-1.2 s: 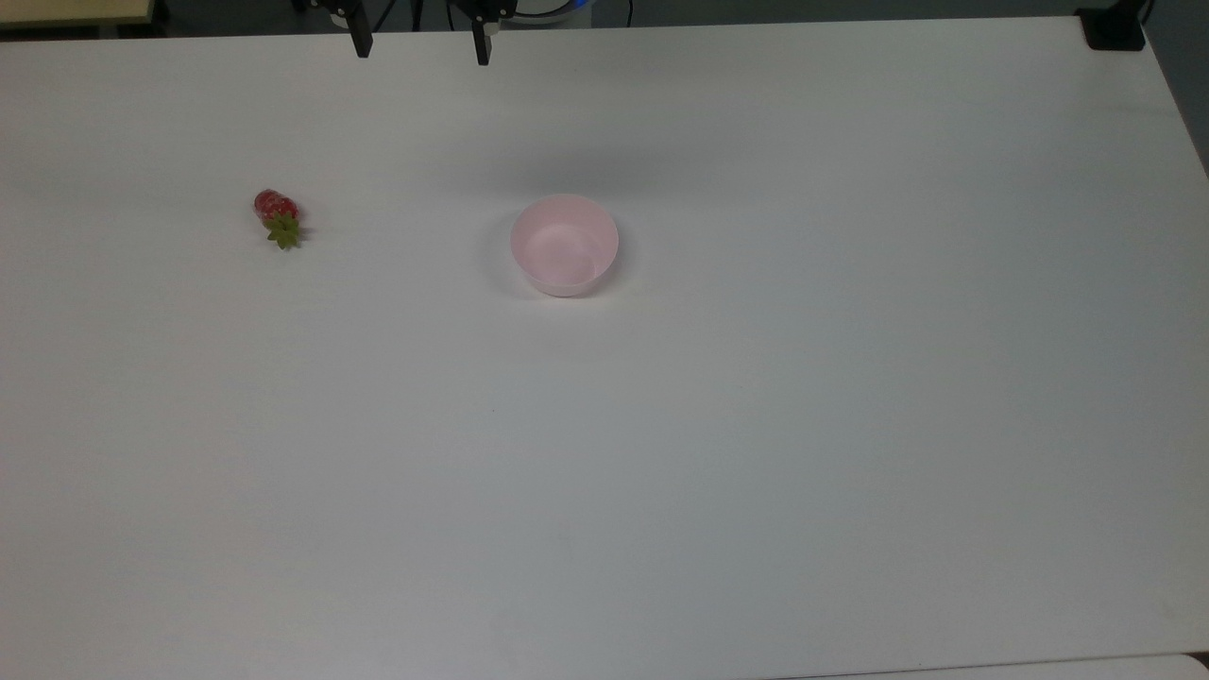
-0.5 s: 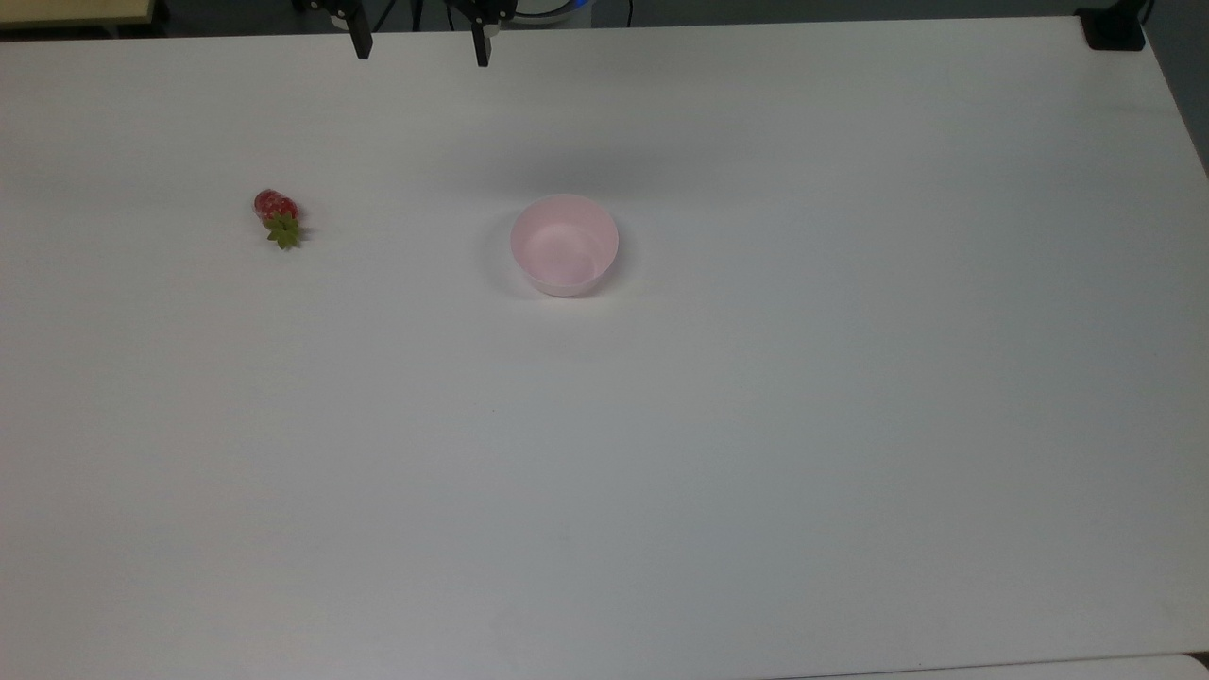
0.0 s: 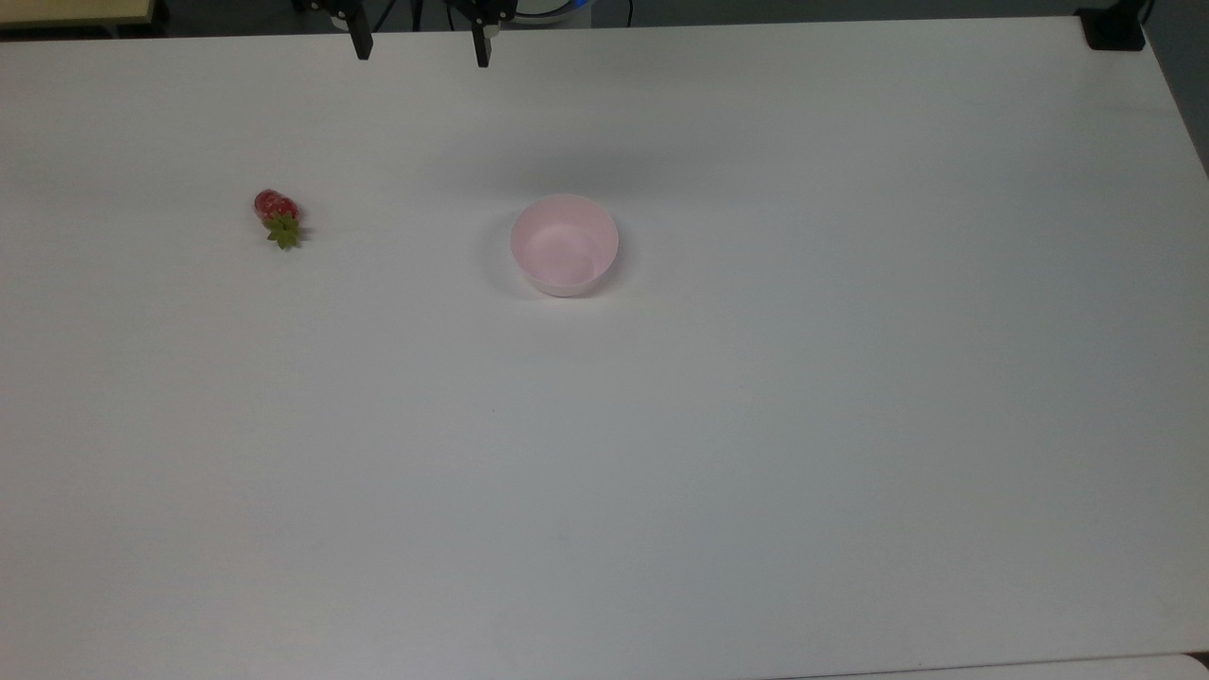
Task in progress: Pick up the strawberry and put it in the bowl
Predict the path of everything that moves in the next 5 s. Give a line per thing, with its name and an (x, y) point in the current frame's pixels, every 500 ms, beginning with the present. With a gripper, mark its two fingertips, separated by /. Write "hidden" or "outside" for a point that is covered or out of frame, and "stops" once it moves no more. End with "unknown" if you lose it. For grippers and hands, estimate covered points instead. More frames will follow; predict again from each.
black two-finger robot gripper: (363, 59)/(484, 66) (365, 61)/(484, 68) (368, 62)/(487, 70) (368, 62)/(487, 70) (369, 64)/(488, 71) (372, 72)/(491, 79) (368, 72)/(487, 72) (322, 72)/(436, 72) (260, 128)/(362, 122) (206, 190)/(297, 170) (218, 223)/(304, 202)

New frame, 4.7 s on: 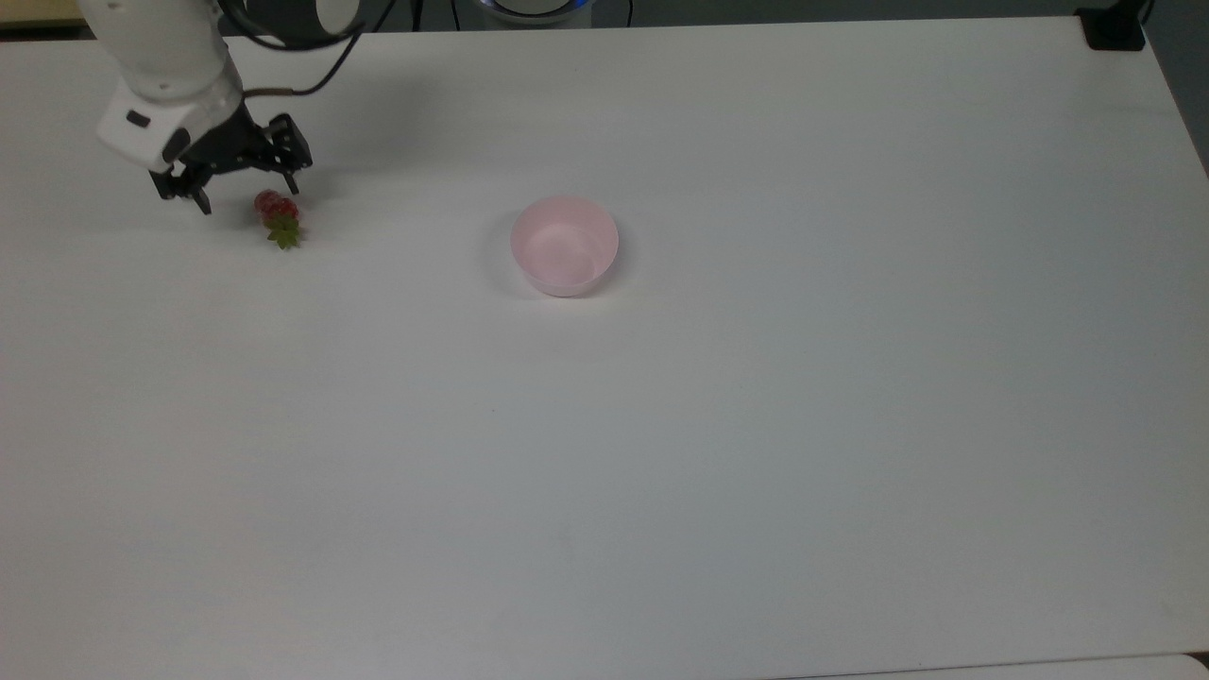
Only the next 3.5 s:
red strawberry with green leaves: (278, 217) (279, 218) (291, 223) (385, 229) (555, 238) (543, 254) (567, 243) (571, 246)
black two-finger robot gripper: (208, 213)/(297, 193) (230, 231)/(310, 212) (276, 240)/(318, 233) (369, 246)/(411, 239) (535, 251)/(578, 249) (520, 255)/(599, 254) (493, 210)/(591, 214) (433, 101)/(540, 117)

